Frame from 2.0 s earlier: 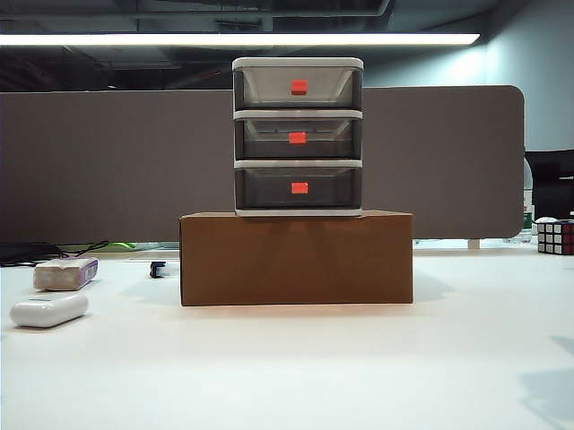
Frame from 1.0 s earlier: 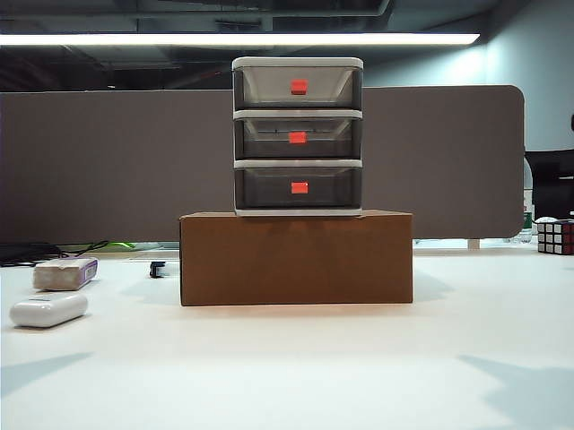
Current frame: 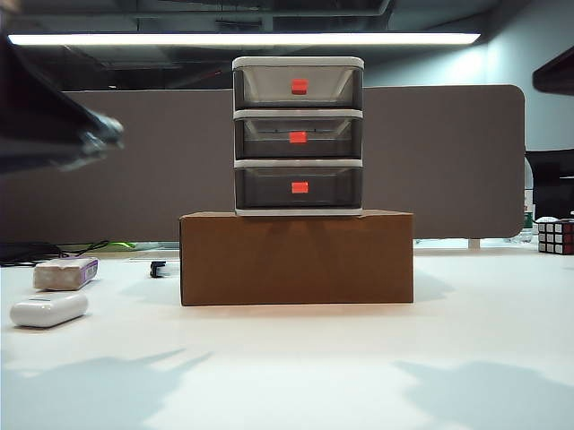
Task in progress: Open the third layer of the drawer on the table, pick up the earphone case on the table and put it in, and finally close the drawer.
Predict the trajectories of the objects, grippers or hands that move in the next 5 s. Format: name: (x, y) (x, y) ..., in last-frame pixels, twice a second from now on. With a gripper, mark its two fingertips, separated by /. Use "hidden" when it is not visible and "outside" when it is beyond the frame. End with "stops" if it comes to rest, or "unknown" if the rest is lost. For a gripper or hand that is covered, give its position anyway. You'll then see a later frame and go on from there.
robot's left gripper: (99, 142)/(116, 130) (189, 101)/(205, 89) (276, 167)/(296, 161) (293, 175)/(314, 172) (275, 186)/(296, 183) (292, 177)/(319, 172) (287, 192)/(314, 189) (289, 192)/(311, 189) (302, 190)/(307, 190) (304, 193)/(309, 192) (314, 168)/(319, 168)
robot's right gripper: (536, 86)/(536, 86) (479, 84)/(479, 84) (451, 78)/(451, 78) (398, 69)/(398, 69) (363, 36)/(363, 36) (361, 36)/(361, 36) (361, 37)/(361, 37) (360, 37)/(360, 37) (339, 50)/(339, 50) (329, 34)/(329, 34) (336, 88)/(336, 88)

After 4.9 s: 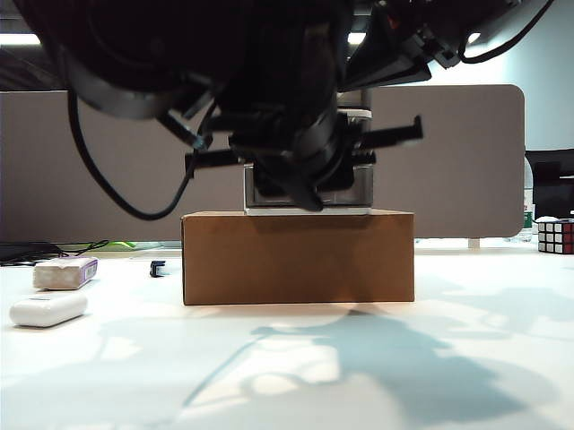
translucent drawer with red handle: (309, 186) (309, 186) (309, 186) (309, 186) (309, 186) (311, 186) (328, 186) (340, 185) stops
robot's left gripper: (312, 176)/(317, 176) (314, 176)/(319, 176) (295, 194)/(336, 186) (302, 190)/(337, 182) (305, 193)/(331, 187) (317, 190)/(321, 189) (340, 188)/(346, 187) (369, 188)/(376, 187) (285, 156)/(351, 150) (73, 172)/(107, 177) (18, 253)/(56, 255)
robot's right gripper: (337, 86)/(337, 86) (334, 91)/(334, 91) (334, 91)/(334, 91) (333, 88)/(333, 88) (333, 88)/(333, 88) (333, 87)/(333, 87) (331, 94)/(331, 94) (332, 96)/(332, 96) (331, 96)/(331, 96) (329, 101)/(329, 101) (332, 73)/(332, 73)

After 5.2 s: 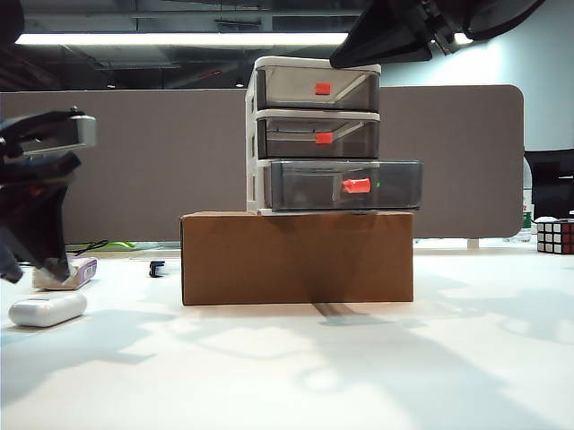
white earphone case: (48, 310) (49, 310) (50, 310) (50, 310) (57, 311) (65, 262) (180, 169) (336, 116) (343, 189) (343, 193) (338, 193)
robot's left gripper: (19, 276)/(65, 276) (24, 287)/(80, 300) (45, 307)/(99, 322) (41, 314)/(99, 325) (41, 319)/(99, 326) (46, 317)/(78, 320) (160, 96)/(186, 83) (343, 135)/(374, 125) (336, 171)/(377, 164) (331, 81)/(336, 76) (333, 178)/(336, 177)
robot's right gripper: (334, 64)/(334, 64) (338, 72)/(338, 72) (340, 79)/(340, 79) (341, 80)/(341, 80) (344, 69)/(344, 69) (345, 67)/(345, 67) (348, 60)/(348, 60) (351, 39)/(351, 39) (354, 27)/(354, 27) (348, 6)/(348, 6) (337, 10)/(337, 10)

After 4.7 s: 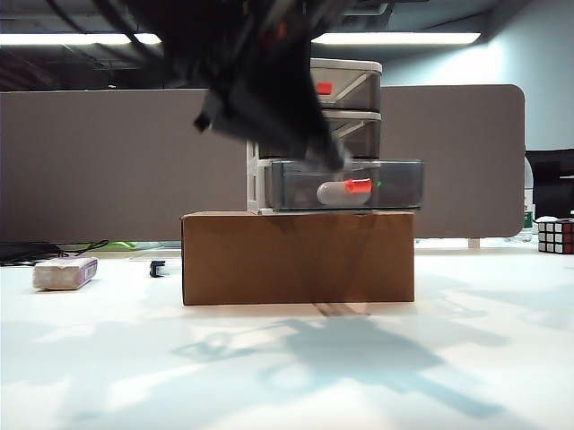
white earphone case: (343, 193) (334, 193) (326, 193) (311, 194) (300, 194) stops
translucent drawer with red handle: (343, 185) (333, 186) (323, 186) (310, 187) (300, 188) stops
white three-tier plastic drawer cabinet: (313, 135) (313, 135) (313, 135) (306, 138) (300, 141) stops
robot's left gripper: (336, 163)/(339, 161) (327, 185)/(330, 185) (324, 202)/(327, 202) (295, 188)/(298, 189) (285, 204)/(288, 205) (102, 26)/(106, 25) outside outside/(2, 146) outside outside outside
robot's right gripper: (339, 3)/(339, 3) (337, 10)/(337, 10) (342, 20)/(342, 20) (347, 35)/(347, 35) (349, 38)/(349, 38) outside (568, 30)/(568, 30) (562, 158)/(562, 158) outside outside outside

